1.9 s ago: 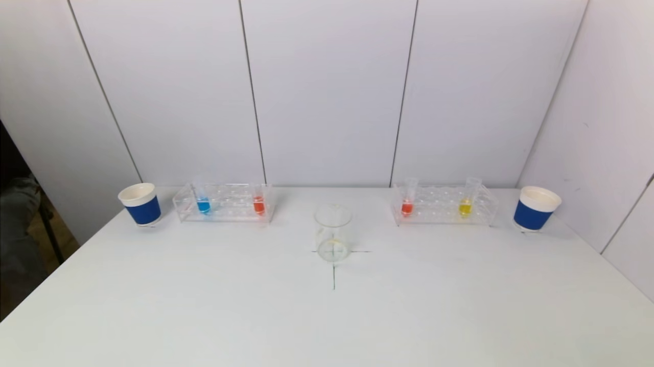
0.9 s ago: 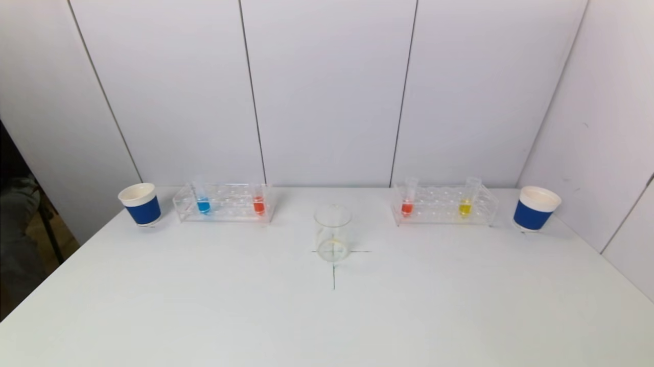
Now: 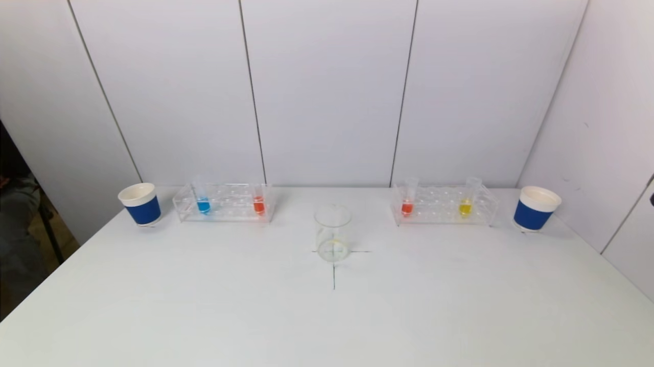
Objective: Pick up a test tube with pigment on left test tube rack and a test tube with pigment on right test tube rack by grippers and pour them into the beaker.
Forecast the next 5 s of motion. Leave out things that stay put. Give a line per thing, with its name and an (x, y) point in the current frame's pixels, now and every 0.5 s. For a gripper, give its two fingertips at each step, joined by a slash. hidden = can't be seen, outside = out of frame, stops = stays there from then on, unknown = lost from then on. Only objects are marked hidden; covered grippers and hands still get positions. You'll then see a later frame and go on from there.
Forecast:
robot's right gripper: outside (574, 166)/(640, 168) (514, 169)/(567, 171) (485, 175)/(531, 177) (473, 182)/(517, 184) (468, 182)/(511, 185) (465, 187)/(506, 190) (463, 186)/(504, 189) (461, 181)/(501, 184) stops

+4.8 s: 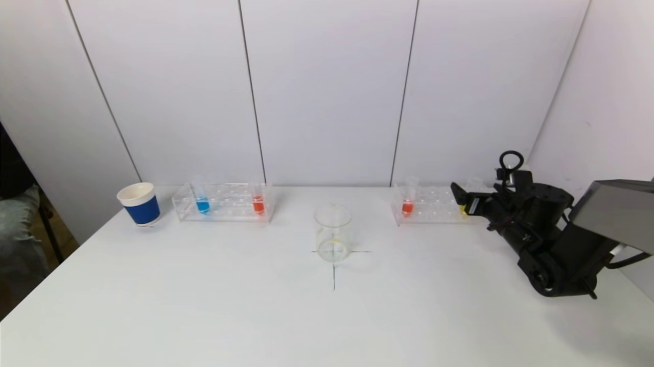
test tube with yellow pigment: (469, 198) (469, 198) (469, 198) (469, 198) (469, 198) (470, 198) (472, 194) (477, 182) (482, 157) (482, 126) (473, 89)
robot's right gripper: (459, 181)/(499, 185) (457, 181)/(497, 184) (457, 181)/(496, 184) (456, 180)/(495, 184) (469, 182)/(482, 183) (471, 182)/(480, 183) (472, 180)/(482, 180) (477, 168)/(487, 168) (483, 146)/(493, 147) (493, 99)/(505, 98) (479, 59)/(492, 58)

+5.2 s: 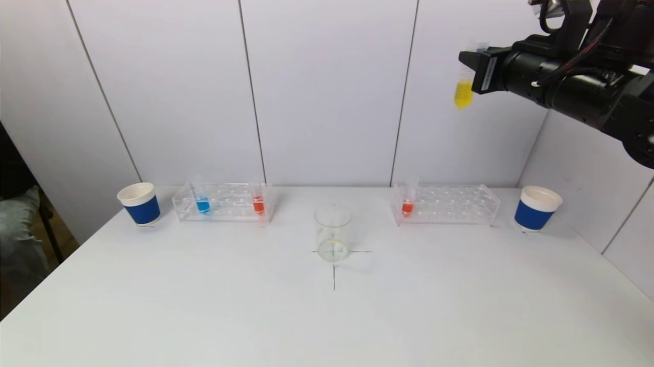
test tube with yellow pigment: (470, 74) (433, 93) (396, 111) (368, 127) (359, 139) (354, 150) (349, 159) (347, 167) (346, 171) (345, 175) (345, 179)
robot's right gripper: (467, 48)/(480, 46) (416, 61)/(428, 56) (375, 89)/(385, 82) (358, 120)/(365, 109) (346, 133)/(351, 121) (341, 145)/(345, 133) (338, 157)/(341, 145) (338, 167)/(340, 155) (338, 173)/(339, 162) (338, 178)/(338, 167) (337, 182)/(337, 172)

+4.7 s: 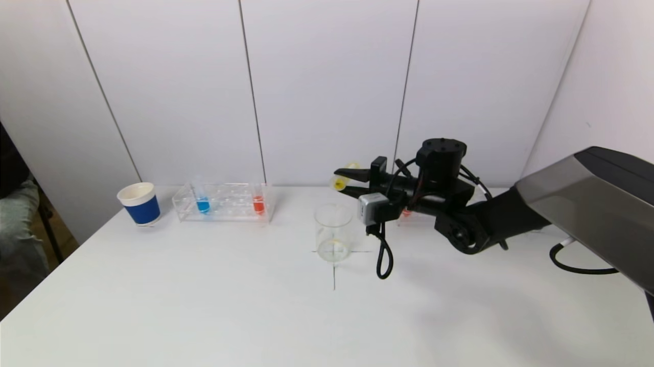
test tube with yellow pigment: (345, 176) (344, 180) (345, 181) (346, 180) (347, 176) (349, 173) (349, 170) (348, 169) (340, 164) (343, 149) (361, 134)
robot's right gripper: (337, 179)/(338, 169) (337, 183)/(337, 173) (338, 185)/(337, 175) (339, 183)/(339, 174) (340, 180)/(340, 171) (342, 177)/(341, 168) (343, 174)/(342, 165) (342, 173)/(341, 164) (329, 163)/(331, 152) (333, 143)/(338, 131) (353, 124)/(362, 116)

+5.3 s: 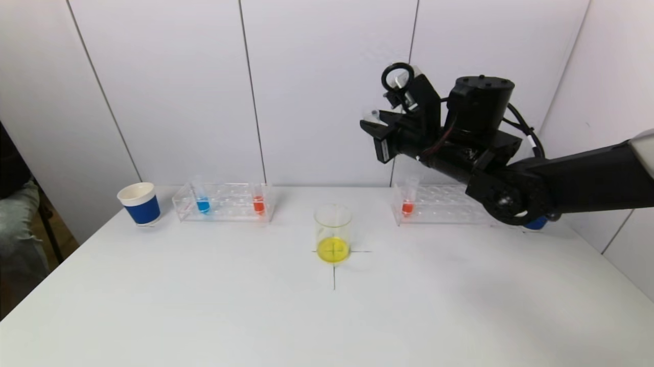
test tube with yellow pigment: (373, 127) (420, 115) (482, 104) (519, 110) (538, 126) (553, 142) (549, 159) (544, 173) (542, 185) (542, 192) (541, 193)
robot's right gripper: (368, 115)/(378, 109) (414, 100)/(424, 97) (486, 77)/(497, 76) (525, 83)/(536, 82) (545, 104)/(556, 104) (553, 124)/(564, 124) (547, 141)/(558, 141) (543, 155)/(553, 156) (541, 169)/(552, 170) (542, 176)/(552, 177) (541, 176)/(552, 177)

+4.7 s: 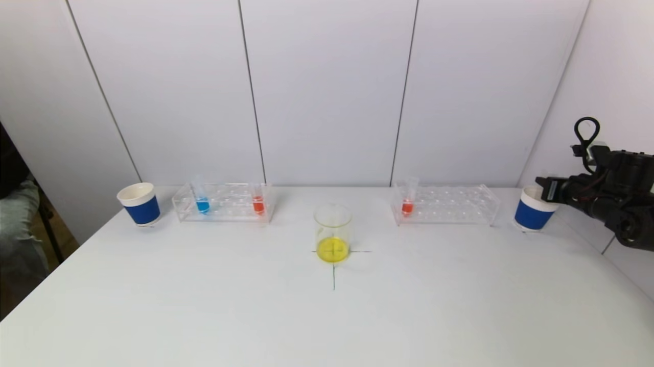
robot's right gripper: (542, 176)/(552, 177) (541, 176)/(552, 177) (533, 174)/(565, 177) (529, 171)/(572, 175) (528, 154)/(572, 158) (523, 141)/(572, 144) (579, 143)/(640, 145) (643, 216)/outside outside outside outside

